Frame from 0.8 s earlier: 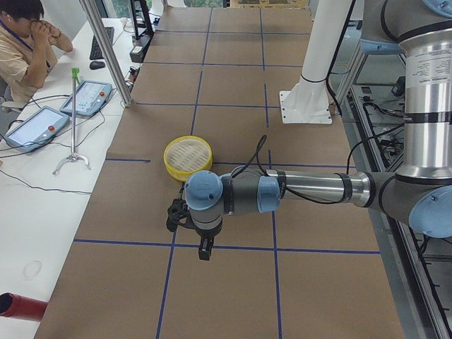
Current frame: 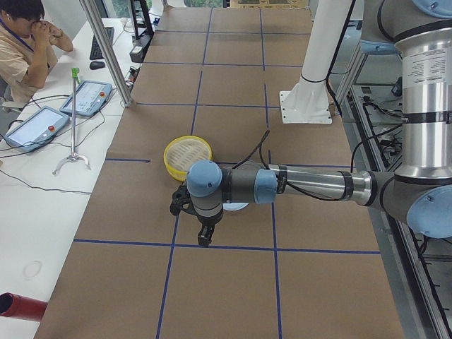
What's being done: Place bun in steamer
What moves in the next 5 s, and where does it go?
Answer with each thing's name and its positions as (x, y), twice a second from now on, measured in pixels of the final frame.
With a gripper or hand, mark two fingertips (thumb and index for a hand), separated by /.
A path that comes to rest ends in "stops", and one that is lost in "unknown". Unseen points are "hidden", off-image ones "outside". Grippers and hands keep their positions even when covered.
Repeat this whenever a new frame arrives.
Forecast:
small white bun: hidden hidden hidden (230, 190) (230, 190) (230, 190) (226, 182) (223, 174) (219, 166) (203, 154) (190, 148)
black robot gripper: (203, 246)/(207, 239) (206, 223)/(210, 217) (210, 204)/(215, 198) (216, 194)/(221, 188) (220, 195)/(225, 188) (224, 196)/(229, 189) (221, 187)/(226, 180) (218, 178)/(223, 172) (215, 169)/(220, 164) (201, 158)/(205, 153) (191, 152)/(194, 147)
human hand on the left: (42, 23)/(48, 26) (45, 26)/(51, 30) (46, 29)/(53, 34) (45, 30)/(51, 35) (43, 27)/(50, 31) (42, 25)/(48, 28) (43, 24)/(49, 27) (44, 23)/(51, 26) stops
human hand on the right: (45, 23)/(49, 28) (46, 22)/(48, 27) (44, 23)/(43, 28) (38, 26)/(35, 30) (38, 24)/(34, 28) (37, 21)/(34, 25) (39, 21)/(35, 24) (40, 21)/(37, 24) stops

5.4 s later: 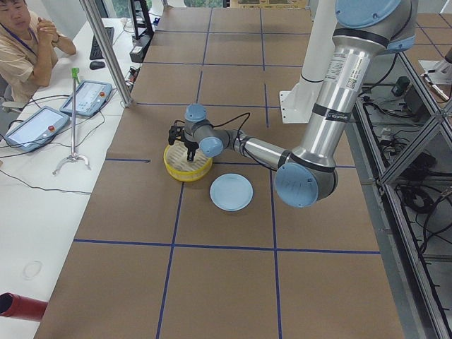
black robot gripper: (190, 160)/(193, 155) (191, 162)/(194, 155) (192, 163)/(195, 155) (187, 158)/(190, 151) (173, 162)/(177, 154) (185, 193)/(188, 185) (202, 230)/(205, 222) (214, 255)/(216, 247) (215, 257)/(216, 248) (215, 258)/(216, 249) (211, 252)/(213, 244)
human hand on the left: (46, 23)/(53, 25) (46, 23)/(53, 26) (46, 23)/(53, 26) (46, 23)/(53, 27) (45, 26)/(52, 30) (39, 25)/(41, 27) (31, 22)/(28, 22) (31, 27)/(27, 27) (47, 45)/(48, 49) (63, 63)/(67, 70) (68, 69)/(75, 76)
human hand on the right: (42, 20)/(39, 24) (42, 19)/(39, 24) (43, 19)/(39, 24) (42, 21)/(38, 25) (41, 24)/(36, 28) (40, 21)/(36, 22) (41, 17)/(37, 14) (42, 21)/(38, 17) (46, 42)/(40, 42) (49, 61)/(41, 65) (47, 66)/(40, 69)

